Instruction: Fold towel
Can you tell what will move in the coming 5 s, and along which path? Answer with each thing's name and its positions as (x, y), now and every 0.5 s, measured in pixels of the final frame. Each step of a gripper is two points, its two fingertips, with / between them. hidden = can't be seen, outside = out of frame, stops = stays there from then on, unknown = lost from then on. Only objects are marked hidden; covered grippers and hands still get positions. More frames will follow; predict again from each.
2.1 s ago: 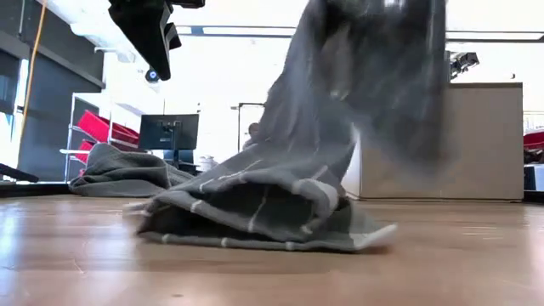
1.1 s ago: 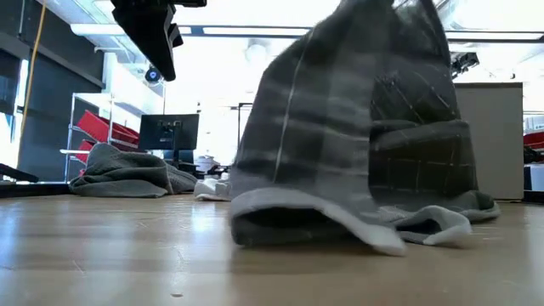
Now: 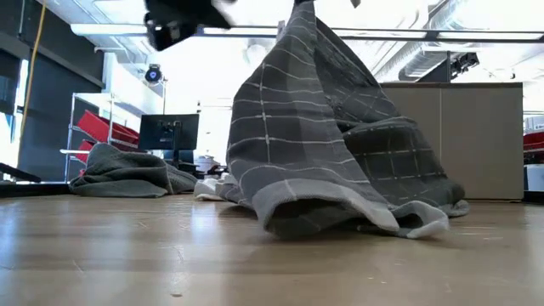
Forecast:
dark gray checked towel: (336, 149) (334, 154) (310, 155) (310, 168) (310, 169) (310, 170) (297, 157) (268, 153) (241, 169) (237, 175) (234, 178)
left gripper: (223, 29)/(231, 26) (239, 207)/(258, 205) (88, 200)/(98, 200) (76, 168)/(89, 166) (68, 206)/(95, 197) (65, 238)/(98, 225) (53, 166)/(66, 160) (31, 86)/(41, 81) (20, 100)/(27, 95) (0, 147)/(0, 140) (0, 139)/(0, 134)
right gripper: (297, 3)/(309, 0) (330, 12)/(343, 8) (436, 22)/(449, 19) (478, 99)/(492, 95) (464, 107)/(477, 105) (453, 115)/(463, 113) (452, 86)/(465, 83) (431, 57)/(446, 53) (420, 61)/(450, 60) (445, 77)/(502, 75) (416, 111)/(466, 99)

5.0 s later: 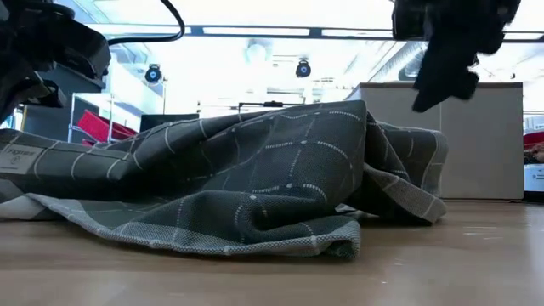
dark gray checked towel: (234, 178) (234, 178) (234, 178) (234, 178) (240, 159) (239, 132) (235, 103) (230, 75) (277, 61) (293, 55) (275, 65)
left gripper: (0, 139)/(0, 134) (0, 138)/(0, 133) (0, 137)/(0, 132) (0, 137)/(0, 132) (0, 96)/(0, 91) outside outside outside outside outside outside
right gripper: (416, 111)/(466, 99) (410, 124)/(466, 126) (404, 136)/(467, 152) (408, 147)/(446, 155) (398, 32)/(413, 33) outside outside outside outside outside outside

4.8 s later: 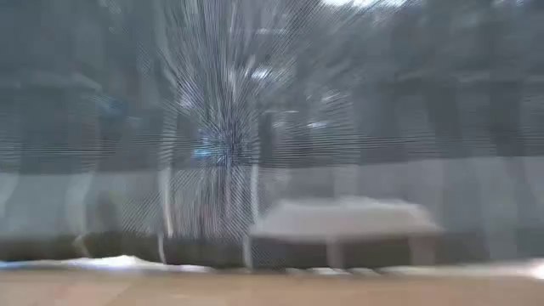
dark gray checked towel: (276, 51) (272, 85) (289, 132) (292, 144) (291, 154) (286, 170) (285, 181) (282, 208) (280, 225) stops
left gripper: outside outside outside outside (78, 25)/(88, 23) (31, 54)/(41, 50) (0, 98)/(4, 93) (0, 161)/(0, 148) (26, 152)/(30, 142) (133, 157)/(153, 155) (138, 186)/(167, 182)
right gripper: outside outside outside outside (480, 0)/(493, 0) (518, 45)/(524, 43) outside outside outside (542, 152)/(542, 156) (542, 200)/(542, 200)

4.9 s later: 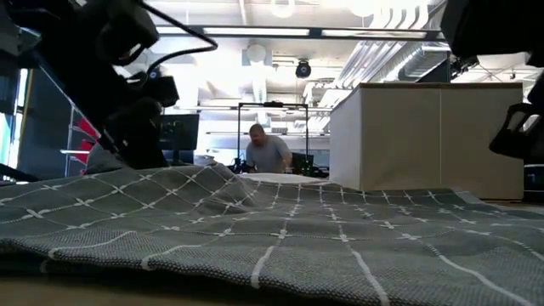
dark gray checked towel: (280, 225) (281, 225) (280, 225) (276, 231) (274, 238) (272, 241) (272, 241) (274, 241) (266, 242) (234, 240) (246, 236)
left gripper: (140, 185)/(171, 181) (127, 189)/(151, 185) (114, 192)/(131, 189) (106, 193)/(118, 191) (106, 181)/(118, 179) (115, 151)/(122, 149) (115, 167)/(124, 164) (137, 189)/(147, 186) (121, 210)/(135, 208) (0, 217)/(19, 213) (87, 163)/(96, 161)
right gripper: (542, 200)/(542, 200) outside outside outside outside outside outside (456, 132)/(467, 135) (475, 131)/(487, 134) (542, 140)/(542, 143) (475, 163)/(487, 165)

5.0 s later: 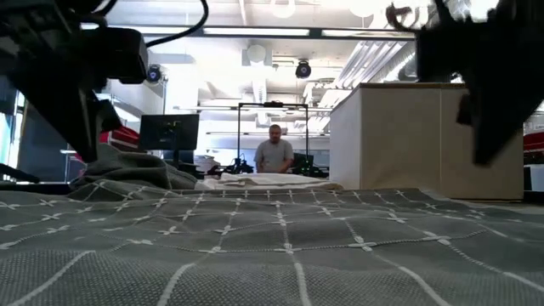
dark gray checked towel: (246, 236) (246, 238) (241, 237) (236, 236) (236, 236) (237, 237) (244, 239) (261, 241) (268, 241) (274, 231) (279, 207)
left gripper: (87, 163)/(96, 161) (30, 212)/(48, 211) (48, 169)/(62, 167) (66, 133)/(76, 131) (83, 129)/(92, 127) (97, 126)/(106, 124) (101, 137)/(109, 134) (107, 169)/(118, 168) (100, 182)/(113, 182) (89, 176)/(103, 176) (71, 141)/(83, 139)
right gripper: (475, 163)/(487, 165) (542, 214)/(542, 216) (542, 192)/(542, 194) (529, 176)/(529, 179) (451, 185)/(456, 188) (391, 194)/(401, 197) (402, 202)/(417, 203) (410, 200)/(424, 201) (410, 200)/(424, 201) (433, 180)/(444, 181) (488, 130)/(494, 131)

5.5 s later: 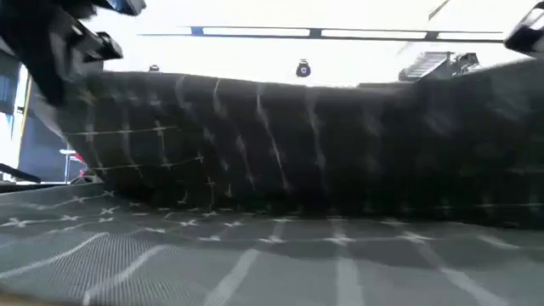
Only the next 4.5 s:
dark gray checked towel: (285, 183) (283, 157) (276, 153) (272, 153) (272, 180) (272, 218) (269, 212) (279, 211) (312, 206) (346, 201)
left gripper: (53, 106)/(64, 103) (0, 55)/(0, 51) outside outside outside (59, 171)/(73, 169) (39, 156)/(44, 151) (19, 185)/(22, 178) (66, 192)/(78, 187) (114, 198)/(133, 195)
right gripper: (542, 81)/(542, 81) outside outside outside outside (542, 203)/(542, 206) (542, 201)/(542, 203) (538, 188)/(540, 190) (523, 153)/(530, 154) (508, 118)/(520, 119)

